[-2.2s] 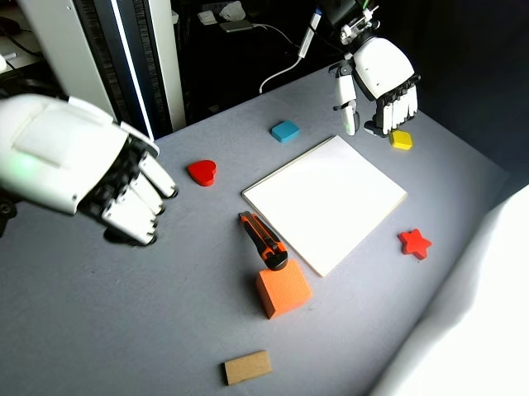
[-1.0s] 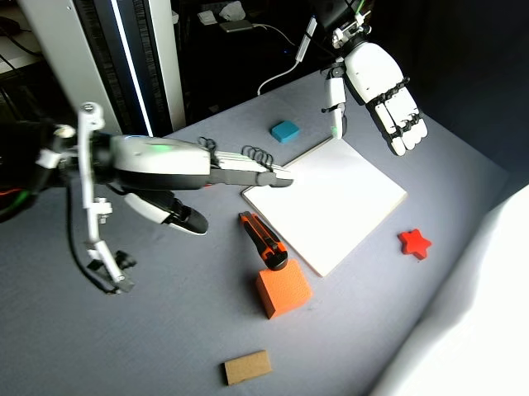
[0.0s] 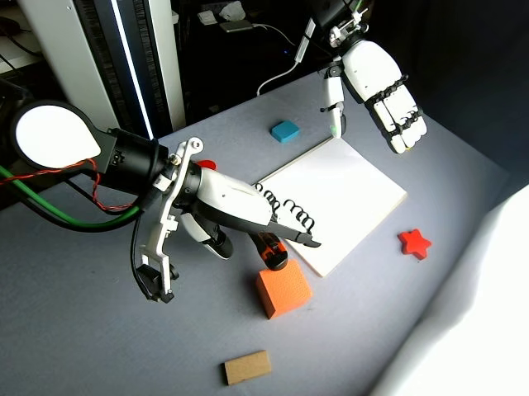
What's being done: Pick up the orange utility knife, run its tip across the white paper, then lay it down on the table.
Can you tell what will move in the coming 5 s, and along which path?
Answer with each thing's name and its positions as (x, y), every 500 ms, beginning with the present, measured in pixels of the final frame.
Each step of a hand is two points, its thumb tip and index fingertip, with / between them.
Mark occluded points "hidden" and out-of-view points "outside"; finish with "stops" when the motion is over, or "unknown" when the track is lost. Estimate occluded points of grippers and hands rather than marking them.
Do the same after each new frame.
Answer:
orange and black utility knife: (264, 242) (264, 242) (264, 242) (264, 242) (264, 242) (258, 231) (240, 220) (227, 230) (268, 205) (310, 172) (318, 169)
left robot hand: (227, 254)/(309, 231) (241, 246)/(318, 226) (243, 249)/(316, 231) (240, 253)/(309, 236) (239, 257)/(301, 243) (244, 247)/(282, 236) (238, 244)/(244, 233) (222, 259)/(229, 247) (269, 244)/(268, 233) (326, 212)/(316, 194) (337, 204)/(326, 185)

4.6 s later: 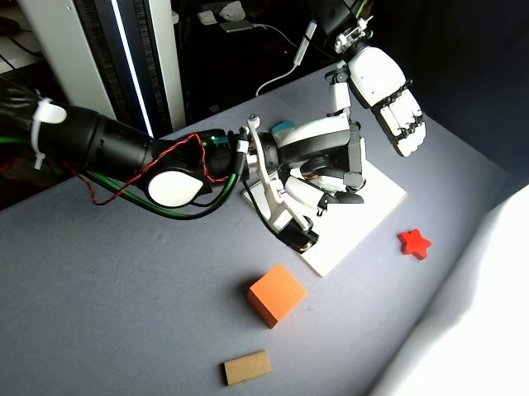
orange and black utility knife: (318, 166) (318, 169) (318, 173) (306, 181) (282, 195) (257, 206) (231, 217) (215, 239) (222, 260) (232, 271) (235, 275)
left robot hand: (337, 205)/(326, 185) (337, 204)/(326, 186) (337, 202)/(326, 186) (324, 208)/(313, 192) (302, 223)/(291, 206) (266, 235)/(264, 221) (237, 236)/(243, 228) (228, 230)/(245, 238) (227, 230)/(255, 249) (190, 198)/(236, 241) (145, 179)/(176, 229)
right robot hand: (345, 139)/(403, 155) (346, 140)/(404, 155) (348, 141)/(405, 154) (348, 141)/(405, 154) (348, 141)/(405, 154) (348, 141)/(405, 154) (348, 141)/(405, 154) (348, 141)/(405, 154) (348, 141)/(405, 154) (348, 141)/(405, 154) (344, 142)/(383, 150)

